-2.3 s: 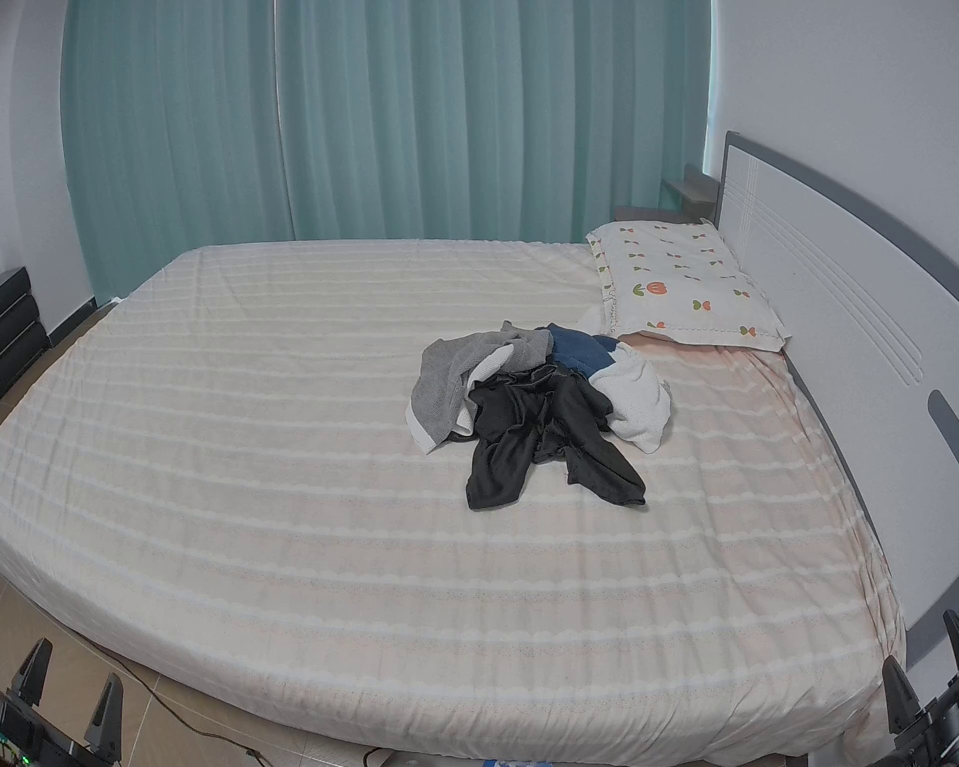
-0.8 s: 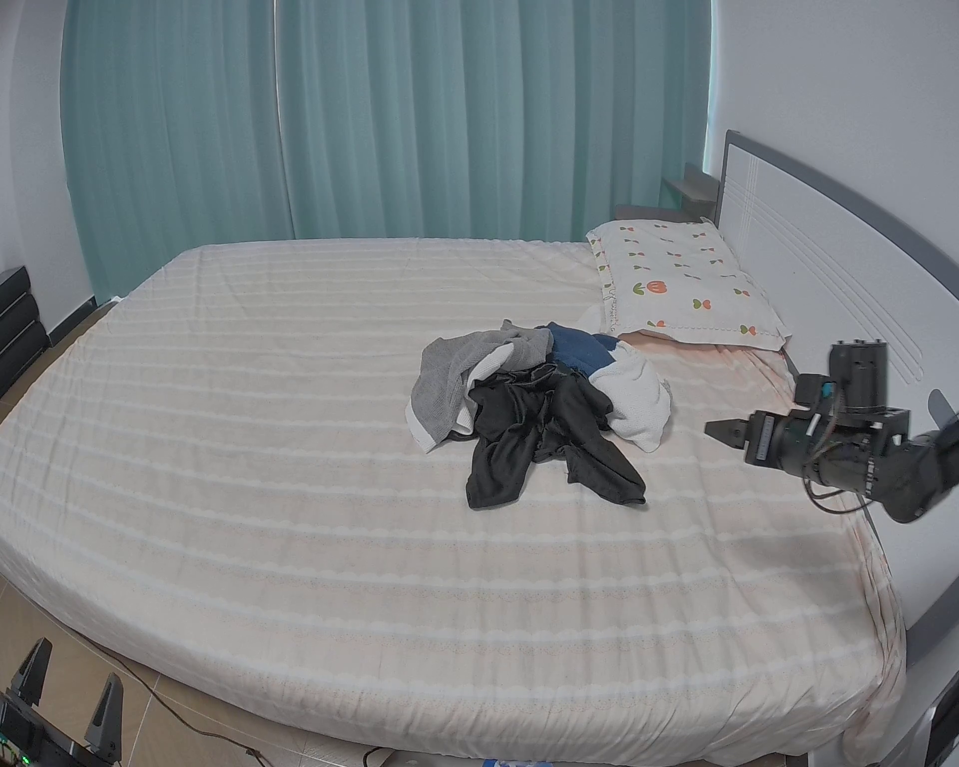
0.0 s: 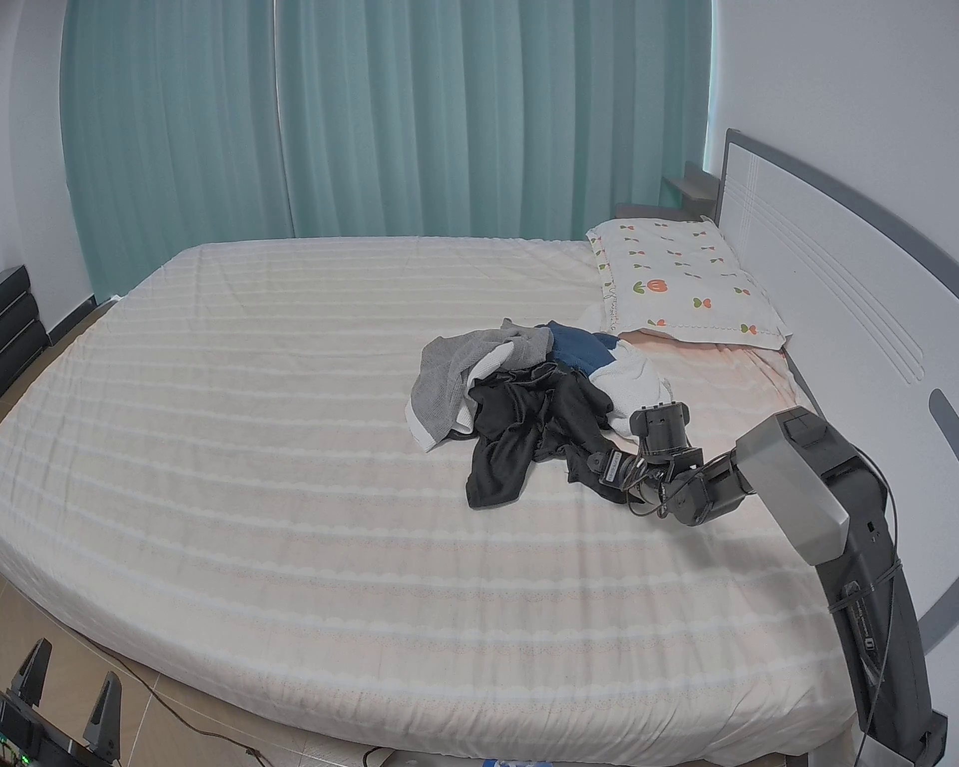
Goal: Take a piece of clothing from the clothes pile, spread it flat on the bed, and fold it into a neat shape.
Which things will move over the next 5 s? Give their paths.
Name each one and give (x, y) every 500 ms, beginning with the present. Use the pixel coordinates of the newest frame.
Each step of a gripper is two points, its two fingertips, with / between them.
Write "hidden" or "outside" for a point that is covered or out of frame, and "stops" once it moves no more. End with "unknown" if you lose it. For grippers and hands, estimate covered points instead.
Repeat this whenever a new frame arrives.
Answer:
black T-shirt: (545, 439) (545, 439) (550, 446) (566, 464) (581, 482) (590, 495) (587, 497) (589, 501) (595, 505) (607, 500) (628, 475)
robot's left gripper: (48, 641)/(112, 673) (47, 641)/(112, 673) (47, 641)/(112, 673) (47, 641)/(111, 673) (16, 611)/(72, 641) (66, 525)/(129, 565) (235, 494)/(316, 518) (438, 527)/(525, 544) (478, 531)/(561, 541) (485, 522)/(565, 522) (467, 516)/(537, 502)
robot's right gripper: (595, 455)/(647, 472) (609, 469)/(614, 471) (614, 469)/(617, 471) (640, 482)/(644, 483) (696, 537)/(699, 538) (697, 529)/(699, 530) (686, 535)/(687, 536) (684, 528)/(686, 529) (696, 512)/(696, 513) (695, 457)/(696, 458) (705, 372)/(705, 373)

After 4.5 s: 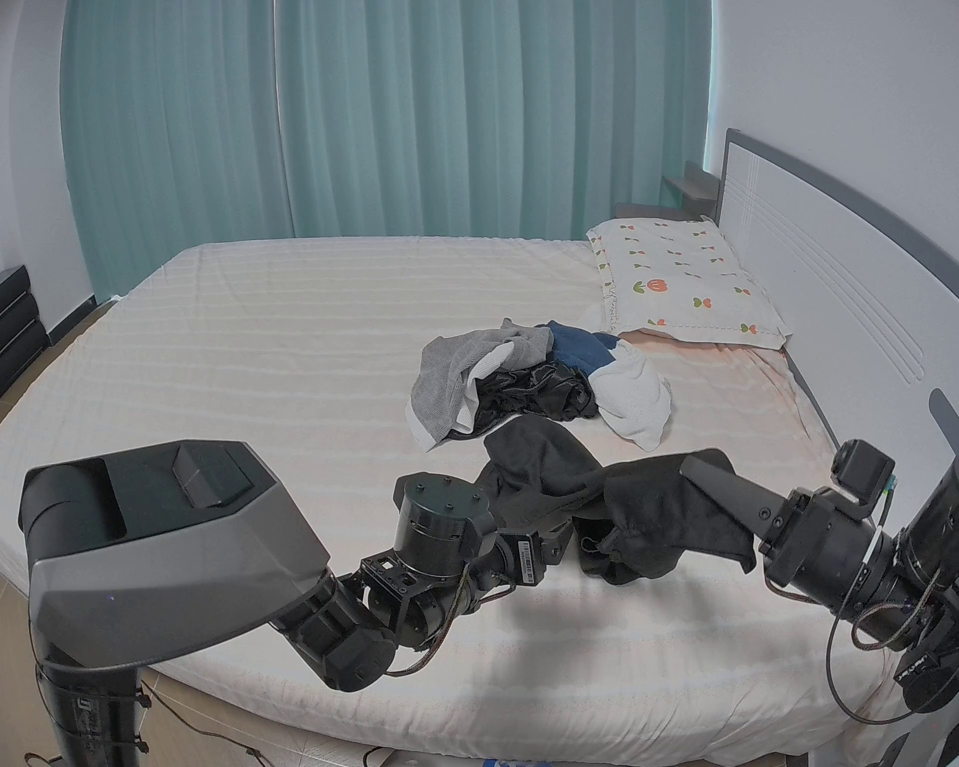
black T-shirt: (607, 500) (628, 475) (624, 488) (604, 506) (563, 530) (545, 545) (542, 552) (534, 543) (532, 541) (536, 541) (547, 536)
robot's left gripper: (485, 522)/(565, 522) (467, 516)/(537, 502) (463, 518)/(522, 497) (458, 503)/(462, 501) (410, 473)/(415, 470) (379, 478)/(382, 473) (371, 517)/(375, 513) (358, 516)/(362, 512) (355, 523)/(358, 519) stops
robot's right gripper: (695, 457)/(696, 458) (705, 372)/(705, 373) (709, 365)/(709, 366) (701, 402)/(702, 403) (688, 431)/(691, 432) (698, 456)/(701, 458) (704, 459)/(707, 461) (698, 472)/(701, 473) (706, 469)/(708, 471) (707, 469)/(710, 471) (713, 457)/(716, 459)

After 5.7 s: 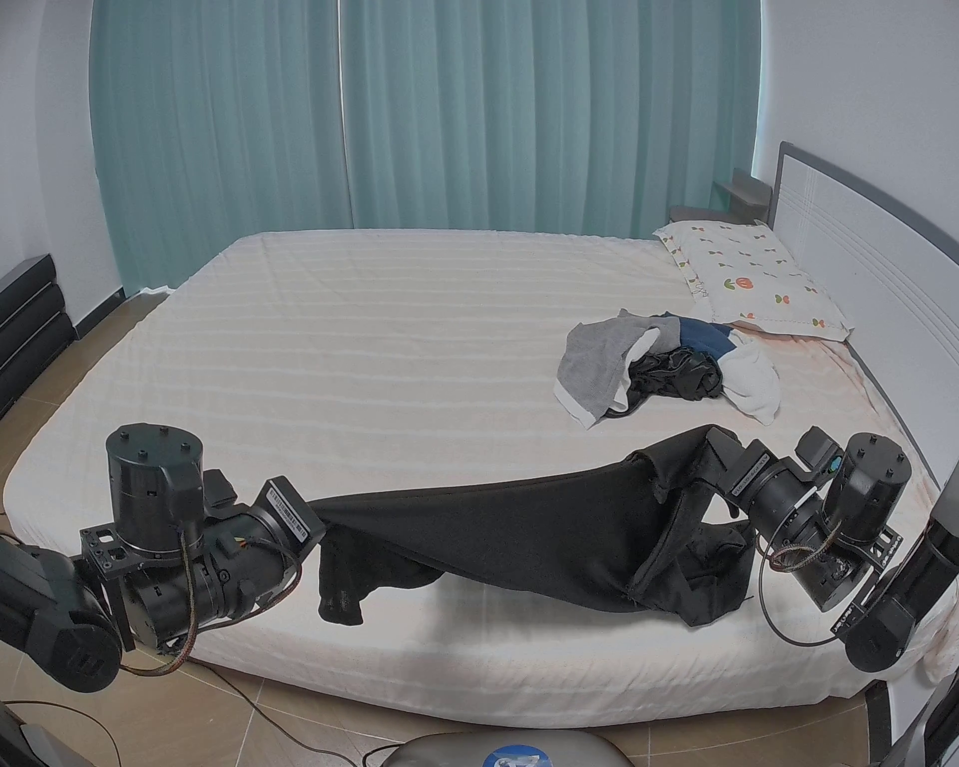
black T-shirt: (562, 530) (557, 524) (563, 527) (565, 531) (567, 534) (568, 535) (563, 526) (547, 497) (548, 456) (567, 436) (565, 452)
robot's left gripper: (336, 515)/(340, 511) (315, 496)/(318, 492) (327, 502)/(330, 498) (330, 500)/(334, 495) (331, 500)/(334, 496) (330, 500)/(333, 496) (339, 505)/(343, 501) (315, 463)/(318, 457) (291, 350)/(295, 343) (343, 341)/(346, 335) (379, 346)/(383, 341)
robot's right gripper: (718, 429)/(720, 432) (723, 420)/(726, 422) (725, 418)/(727, 420) (720, 421)/(723, 423) (720, 422)/(723, 424) (717, 421)/(720, 423) (719, 413)/(721, 415) (786, 379)/(787, 382) (865, 165)/(866, 171) (806, 174)/(808, 178) (770, 209)/(772, 212)

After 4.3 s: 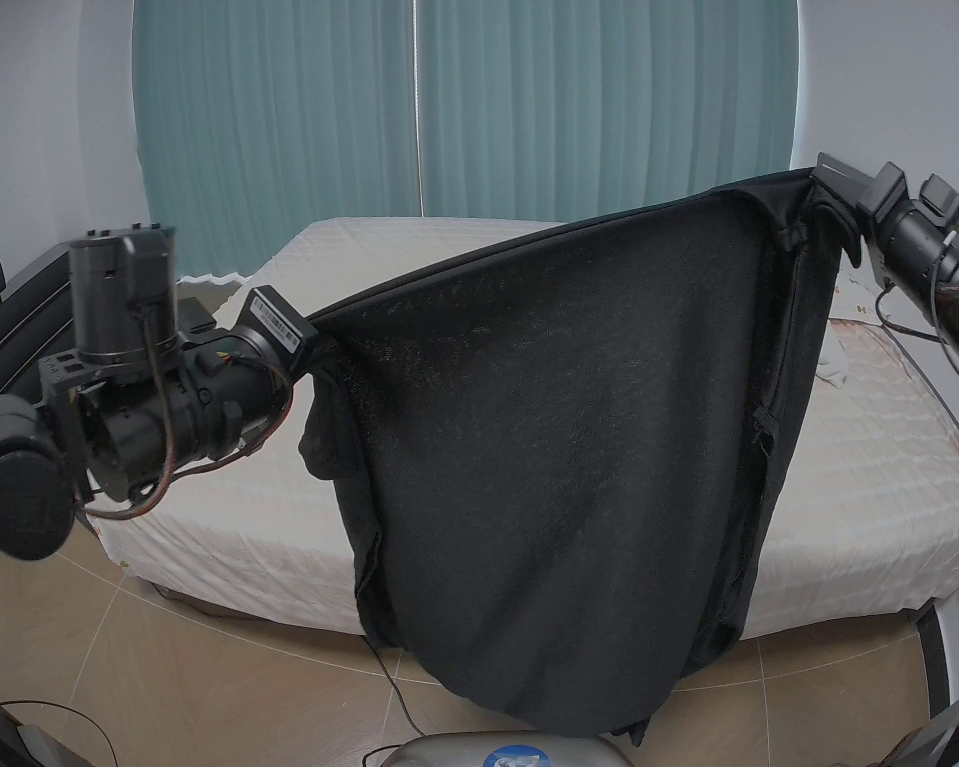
black T-shirt: (571, 437) (562, 434) (571, 479) (553, 508) (546, 535) (544, 550) (543, 556) (542, 557) (542, 557) (542, 557) (551, 555)
robot's left gripper: (321, 345)/(325, 339) (364, 338)/(368, 333) (390, 372)/(393, 368) (394, 378)/(397, 375) (382, 433)/(418, 389) (345, 448)/(385, 404) (342, 468)/(378, 421) (336, 454)/(365, 395) (320, 484)/(349, 424) (320, 533)/(344, 467) (323, 552)/(345, 486)
robot's right gripper: (825, 170)/(828, 175) (783, 199)/(786, 202) (744, 247)/(747, 249) (720, 315)/(723, 317) (677, 363)/(718, 388) (682, 412)/(729, 431) (679, 445)/(725, 461) (662, 455)/(710, 468) (645, 470)/(696, 476) (656, 487)/(662, 487) (713, 455)/(715, 456)

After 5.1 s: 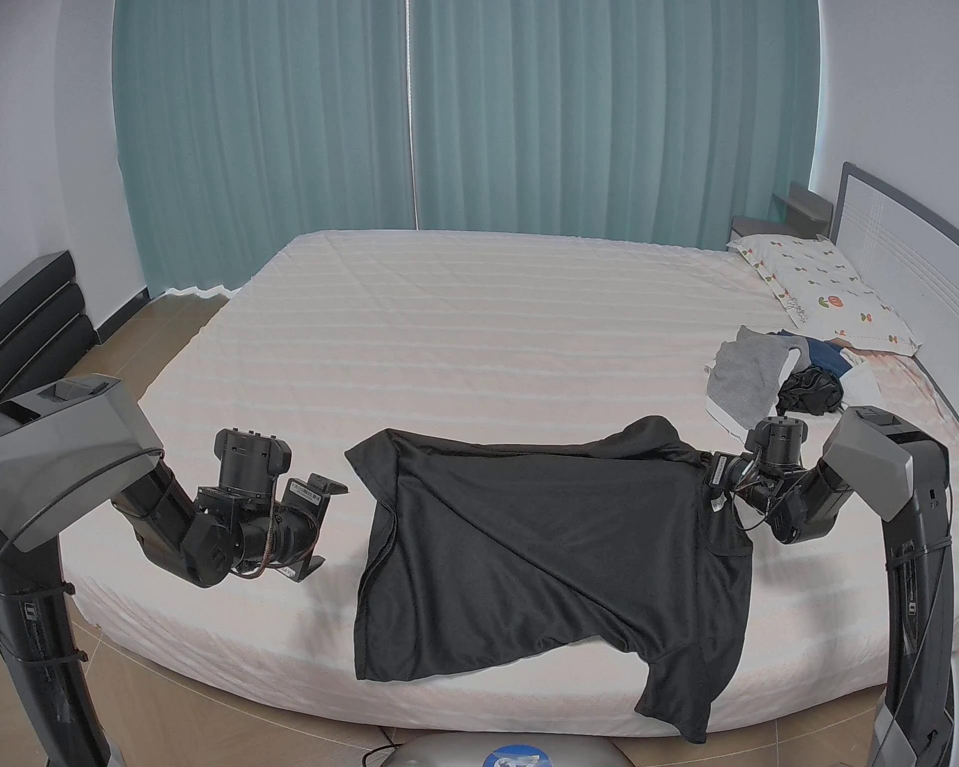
black T-shirt: (553, 554) (556, 554) (556, 554) (556, 554) (556, 554) (557, 554) (565, 554) (567, 547) (566, 534) (564, 523) (546, 519)
robot's left gripper: (323, 555)/(345, 490) (326, 565)/(350, 500) (327, 569)/(352, 505) (334, 585)/(366, 526) (338, 594)/(370, 537) (338, 594)/(370, 537) (338, 595)/(370, 538) (338, 596)/(371, 539) (344, 602)/(378, 546) stops
robot's right gripper: (719, 456)/(721, 456) (717, 439)/(754, 457) (726, 460)/(764, 487) (734, 523)/(770, 553) (723, 552)/(759, 580) (760, 566)/(762, 568) (785, 550)/(791, 556) (760, 539)/(790, 571) (758, 544)/(788, 575) (753, 546)/(784, 576) (744, 549)/(776, 579)

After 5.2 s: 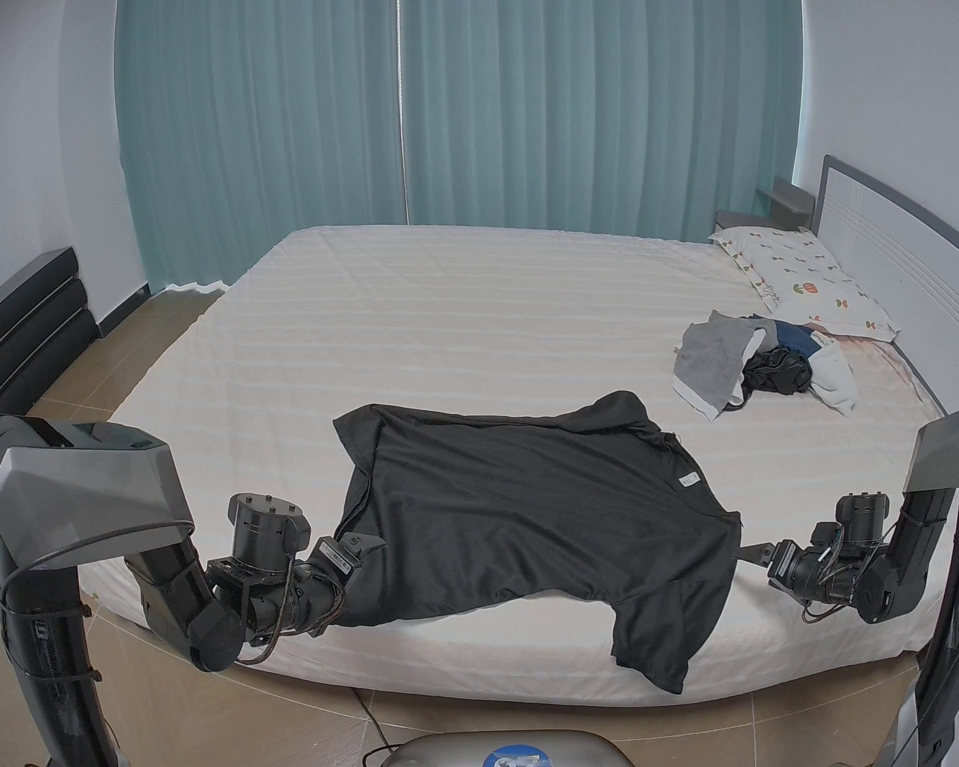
black T-shirt: (535, 520) (530, 523) (525, 526) (521, 529) (521, 529) (521, 529) (524, 529) (517, 536) (514, 544) stops
robot's left gripper: (347, 600)/(382, 543) (323, 617)/(369, 569) (299, 627)/(354, 593) (308, 624)/(362, 591) (321, 613)/(329, 608) (313, 602)/(315, 601) (290, 594)/(293, 592) (252, 600)/(256, 599) (246, 614)/(249, 613) (249, 616)/(259, 613) (233, 618)/(289, 592)
robot's right gripper: (738, 550)/(772, 577) (702, 567)/(739, 594) (694, 575)/(732, 601) (691, 579)/(730, 603) (684, 581)/(724, 605) (687, 591)/(707, 601) (724, 596)/(726, 597) (731, 610)/(733, 611) (730, 625)/(732, 625) (725, 625)/(727, 625) (712, 590)/(755, 599)

